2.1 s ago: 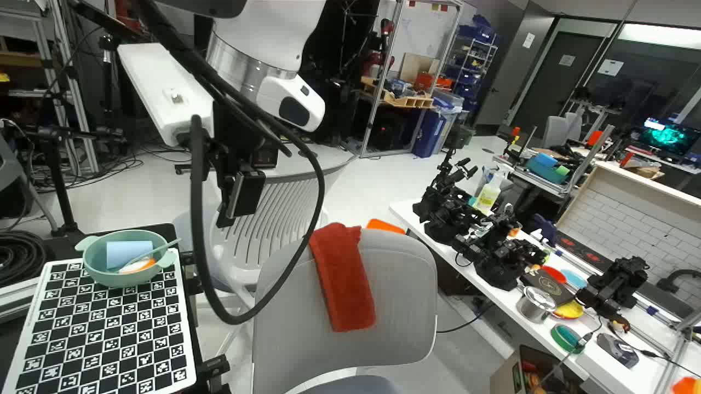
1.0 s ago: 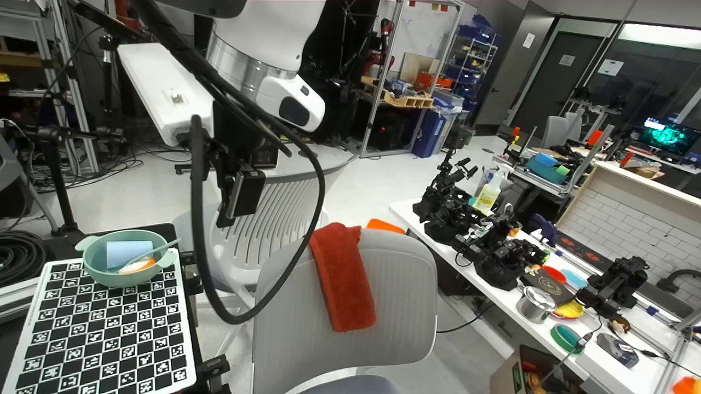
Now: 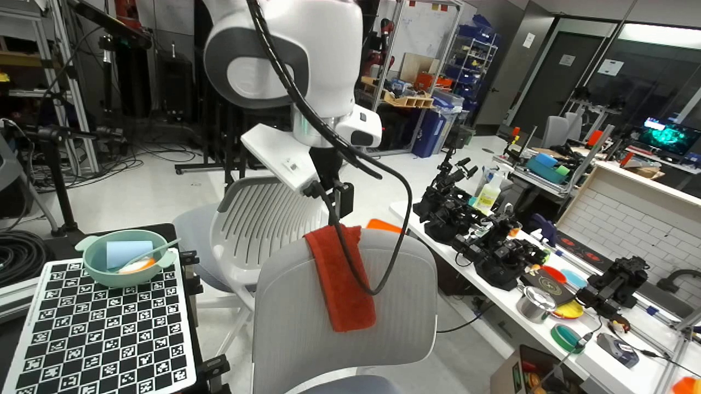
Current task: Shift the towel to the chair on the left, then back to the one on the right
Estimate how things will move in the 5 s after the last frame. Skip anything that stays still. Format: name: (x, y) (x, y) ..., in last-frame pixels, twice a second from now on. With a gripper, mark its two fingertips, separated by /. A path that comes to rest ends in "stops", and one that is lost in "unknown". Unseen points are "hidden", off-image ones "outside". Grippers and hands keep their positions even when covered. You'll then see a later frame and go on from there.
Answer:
red towel: (342, 276) (342, 276) (341, 276) (335, 255) (341, 196) (348, 133) (343, 120) (336, 119) (349, 108) (349, 115) (341, 129)
gripper: (332, 222)/(303, 197) (352, 239)/(327, 217) (354, 245)/(341, 232) (342, 217)/(341, 216) (349, 177)/(348, 176) (362, 95)/(361, 94) (338, 75)/(337, 75) (336, 92)/(335, 91) (364, 68)/(362, 67) (361, 76)/(360, 75) (353, 96)/(352, 95)

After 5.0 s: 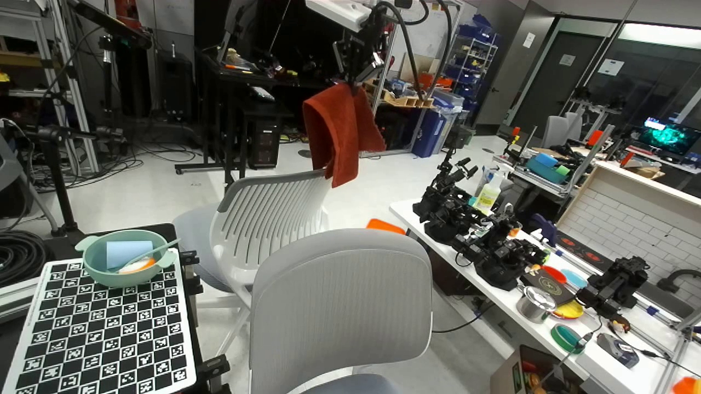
red towel: (341, 129) (332, 137) (319, 179) (314, 199) (311, 200) (310, 201) (309, 202) (315, 192) (334, 161) (358, 133) (394, 126)
gripper: (353, 96)/(352, 95) (345, 103)/(344, 102) (344, 107)/(336, 102) (351, 109)/(329, 95) (337, 139)/(316, 122) (317, 175)/(299, 156) (309, 181)/(299, 171) (308, 171)/(306, 169) (324, 143)/(323, 142) (365, 84)/(364, 83) (402, 73)/(401, 72)

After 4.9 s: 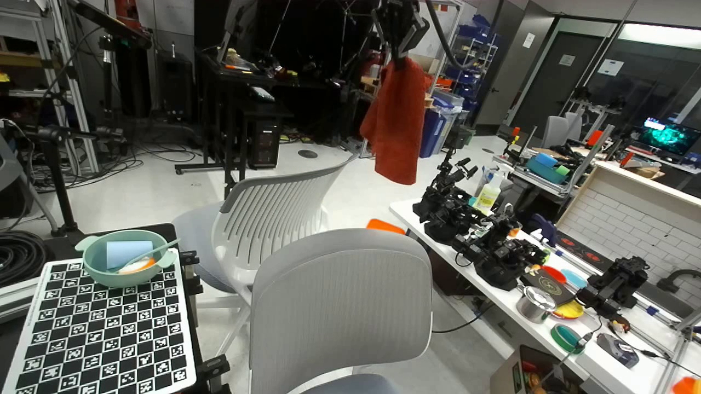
red towel: (395, 120) (385, 160) (372, 175) (359, 177) (357, 191) (364, 199) (369, 204) (359, 202) stops
gripper: (400, 70)/(398, 69) (390, 116)/(389, 115) (379, 128)/(378, 127) (363, 125)/(362, 124) (360, 142)/(359, 141) (374, 149)/(372, 148) (376, 153)/(375, 151) (362, 151)/(360, 150) (351, 146)/(350, 145) (357, 140)/(356, 139) (356, 146)/(355, 145)

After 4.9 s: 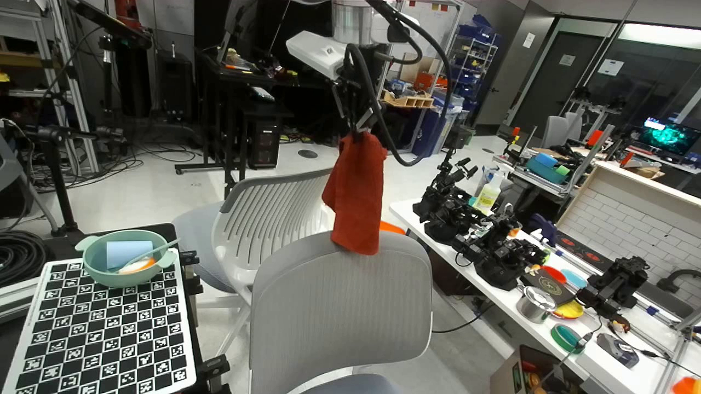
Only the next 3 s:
red towel: (356, 193) (351, 213) (348, 237) (346, 257) (350, 274) stops
gripper: (357, 142)/(356, 141) (351, 161)/(350, 160) (347, 185)/(346, 184) (342, 206)/(341, 205) (342, 213)/(338, 209) (355, 204)/(339, 188) (354, 209)/(336, 190)

